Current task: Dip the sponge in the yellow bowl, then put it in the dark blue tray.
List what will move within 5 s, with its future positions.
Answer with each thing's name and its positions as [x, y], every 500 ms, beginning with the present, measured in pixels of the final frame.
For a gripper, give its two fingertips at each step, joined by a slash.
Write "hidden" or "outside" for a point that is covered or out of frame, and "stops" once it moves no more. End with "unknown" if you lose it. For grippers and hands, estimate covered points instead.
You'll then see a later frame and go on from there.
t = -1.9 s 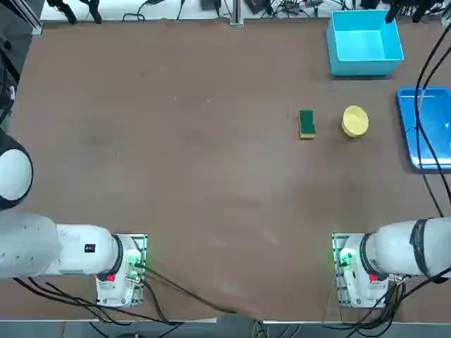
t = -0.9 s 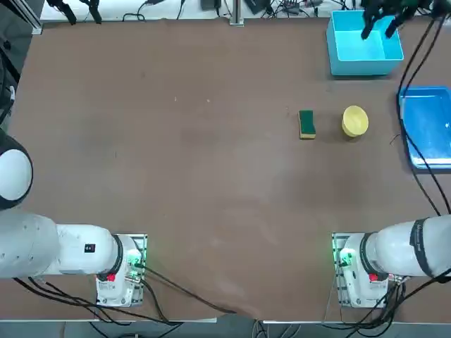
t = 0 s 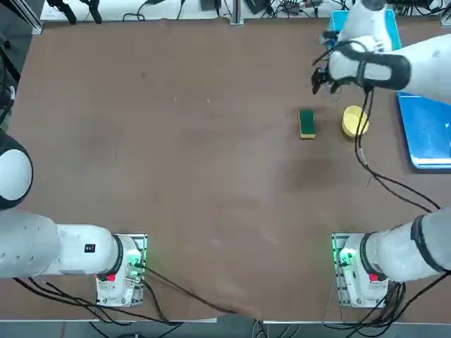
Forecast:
green and yellow sponge: [307, 124] [307, 124] [307, 124] [307, 124] [307, 124] [307, 125] [307, 125] [308, 123] [320, 117] [348, 113] [375, 118]
right gripper: [314, 93]/[332, 93] [302, 110]/[319, 108] [299, 120]/[316, 118] [299, 124]/[316, 122] [300, 126]/[316, 124] [300, 130]/[316, 127] [300, 131]/[316, 128] [302, 129]/[316, 126] [314, 123]/[327, 120] [341, 118]/[354, 115] [366, 123]/[381, 117]

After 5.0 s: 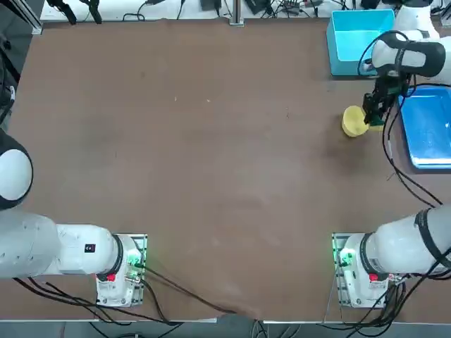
green and yellow sponge: [375, 118] [365, 120] [362, 118] [359, 119] [357, 120] [359, 116] [357, 120] stops
right gripper: [366, 123]/[381, 117] [357, 125]/[371, 119] [354, 123]/[367, 118] [352, 125]/[365, 119] [350, 126]/[364, 120] [352, 122]/[365, 116] [350, 125]/[363, 120] [349, 127]/[363, 121] stops

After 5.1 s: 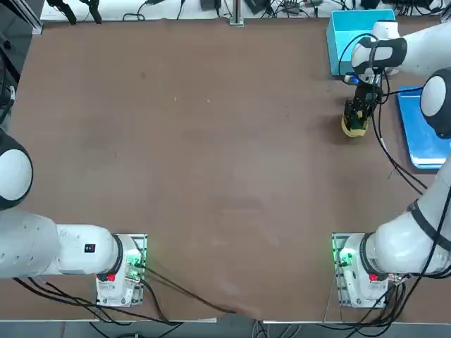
green and yellow sponge: [354, 122] [354, 122] [355, 120] [359, 112] [365, 105] [377, 98] [406, 97] [434, 110] [440, 121] [437, 126] [435, 129]
right gripper: [348, 129]/[362, 123] [348, 129]/[362, 123] [349, 127]/[362, 121] [352, 120]/[366, 113] [357, 113]/[372, 106] [369, 104]/[385, 97] [398, 102]/[414, 96] [425, 116]/[441, 110] [432, 126]/[447, 120] [428, 132]/[444, 125] [428, 132]/[445, 126]

